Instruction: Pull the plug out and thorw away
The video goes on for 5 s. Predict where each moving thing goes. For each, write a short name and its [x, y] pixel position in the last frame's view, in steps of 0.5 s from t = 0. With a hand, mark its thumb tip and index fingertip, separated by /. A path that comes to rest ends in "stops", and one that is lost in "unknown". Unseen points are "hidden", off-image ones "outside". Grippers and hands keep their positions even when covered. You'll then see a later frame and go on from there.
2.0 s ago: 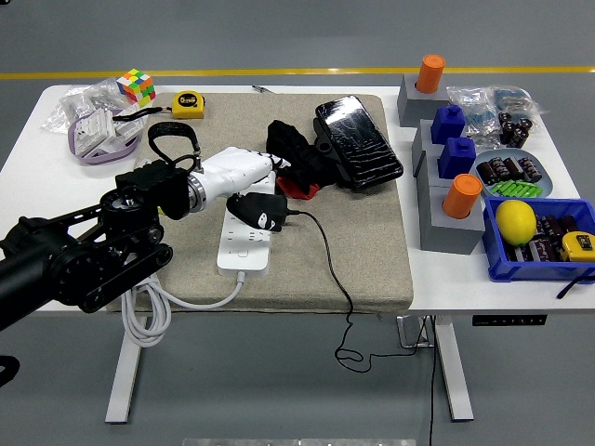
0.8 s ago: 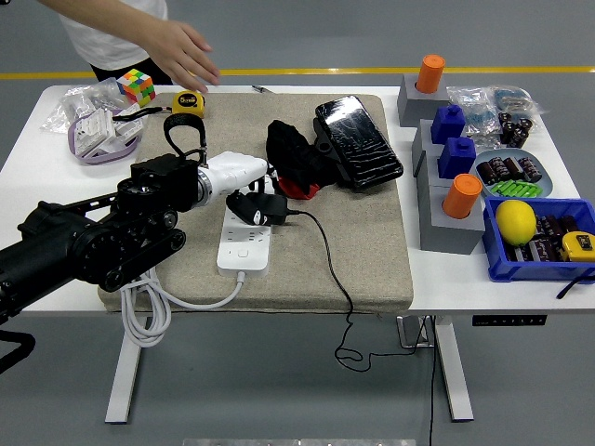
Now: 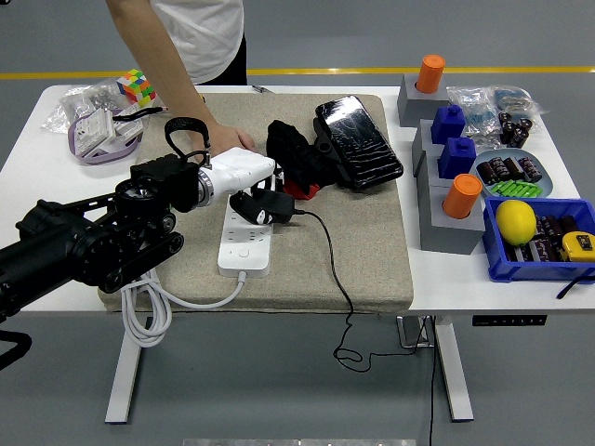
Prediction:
black power adapter plug: [273, 206] [302, 190] [332, 236] [329, 238] [328, 247] [331, 256] stops
left robot hand: [271, 220]/[280, 189] [298, 206]/[311, 169] [331, 252]/[341, 220] [324, 252]/[338, 216] [316, 243]/[330, 192] [312, 215]/[313, 141] [271, 254]/[275, 188] [246, 279]/[264, 234] [234, 292]/[255, 254] [228, 289]/[246, 249] [224, 294]/[244, 251]

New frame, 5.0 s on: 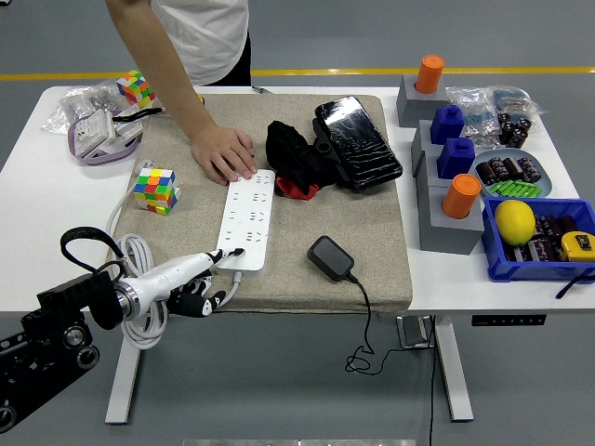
left robot hand: [224, 294]/[244, 251] [236, 261]/[251, 217] [231, 191]/[230, 133] [232, 174]/[206, 111] [225, 178]/[197, 114] [232, 184]/[206, 118] [237, 190]/[212, 125] [232, 190]/[207, 125] [226, 185]/[200, 122] [224, 180]/[197, 116] [225, 180]/[197, 116]
human hand on the right: outside outside [249, 33]/[258, 40] [113, 35]/[124, 45] outside outside outside outside outside outside outside

